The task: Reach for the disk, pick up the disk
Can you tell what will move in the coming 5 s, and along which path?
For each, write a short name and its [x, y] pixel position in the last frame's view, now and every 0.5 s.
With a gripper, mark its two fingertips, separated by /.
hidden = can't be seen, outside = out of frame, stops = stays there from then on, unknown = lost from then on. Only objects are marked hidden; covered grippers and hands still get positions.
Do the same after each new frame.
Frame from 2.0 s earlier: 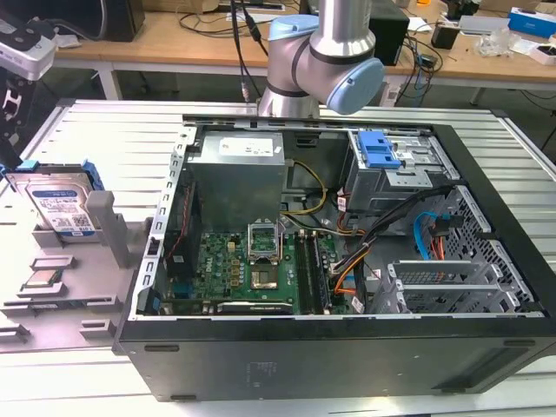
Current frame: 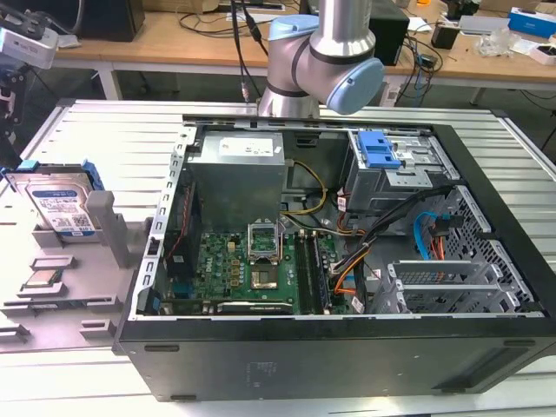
gripper: [17, 176]/[16, 176] [16, 176]/[16, 176] [16, 176]/[16, 176] [16, 176]/[16, 176] [16, 176]/[16, 177] [16, 176]/[16, 177] [16, 176]/[16, 177] [18, 173]/[13, 180] [24, 164]/[6, 188] [24, 163]/[6, 187] [28, 157]/[10, 181]

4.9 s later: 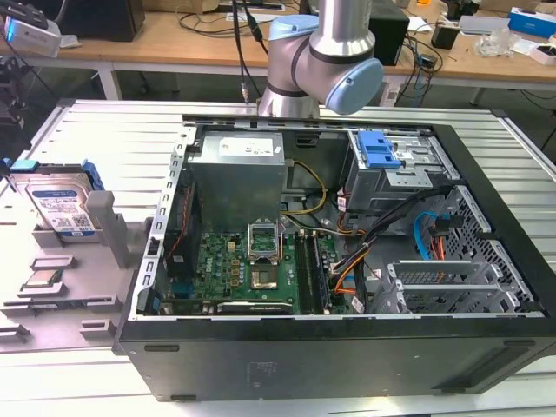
gripper: [27, 159]/[9, 183] [32, 150]/[15, 173] [37, 144]/[20, 166] [38, 144]/[22, 166] [41, 148]/[25, 170] [40, 156]/[24, 178] [43, 164]/[28, 186] [45, 167]/[30, 189] [46, 169]/[31, 191] stops

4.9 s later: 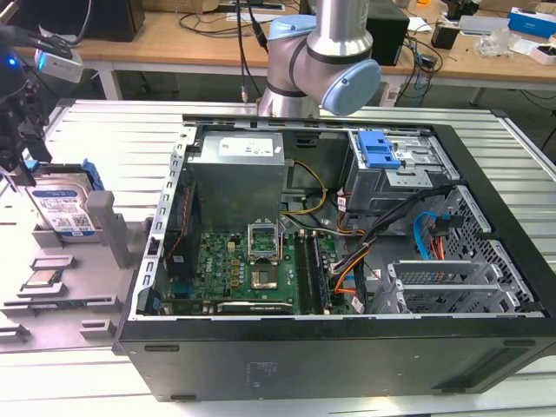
gripper: [48, 171]/[33, 194] [49, 174]/[35, 196] [50, 176]/[36, 198] [51, 178]/[37, 200] [51, 180]/[37, 202] [53, 183]/[40, 206] [55, 188]/[43, 210] [55, 189]/[44, 210] [54, 193]/[46, 207] stops

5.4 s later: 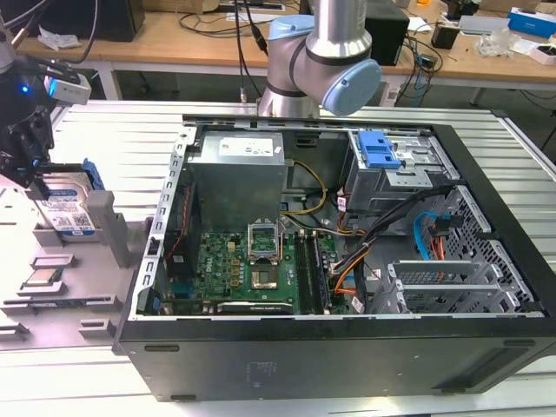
hard disk in blue caddy: [63, 203] [63, 203] [62, 201] [60, 197] [57, 190] [54, 182] [50, 174] [47, 165] [43, 157] [40, 151] [37, 145]
gripper: [54, 193]/[46, 207] [54, 193]/[46, 207] [52, 192]/[45, 205] [50, 188]/[43, 201] [46, 180]/[38, 194] [42, 173]/[34, 187] [37, 163]/[28, 177] [32, 156]/[23, 169] [26, 145]/[17, 158] [22, 138]/[13, 152] [18, 131]/[8, 144]

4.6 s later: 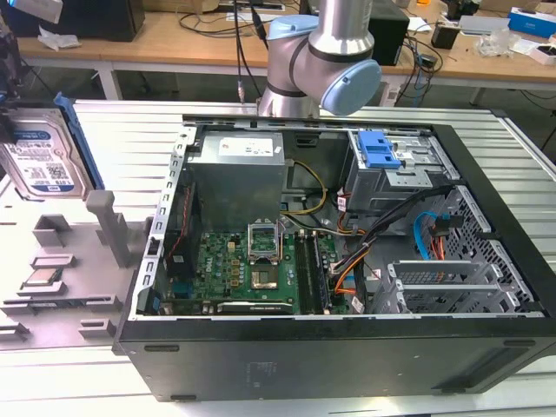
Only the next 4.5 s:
hard disk in blue caddy: [39, 150] [36, 143] [34, 136] [31, 129] [28, 123] [25, 117] [22, 111] [17, 99] [12, 89] [8, 79]
gripper: [22, 137]/[12, 150] [17, 129]/[7, 142] [13, 123]/[3, 136] [9, 116]/outside [6, 109]/outside [2, 103]/outside outside outside outside outside

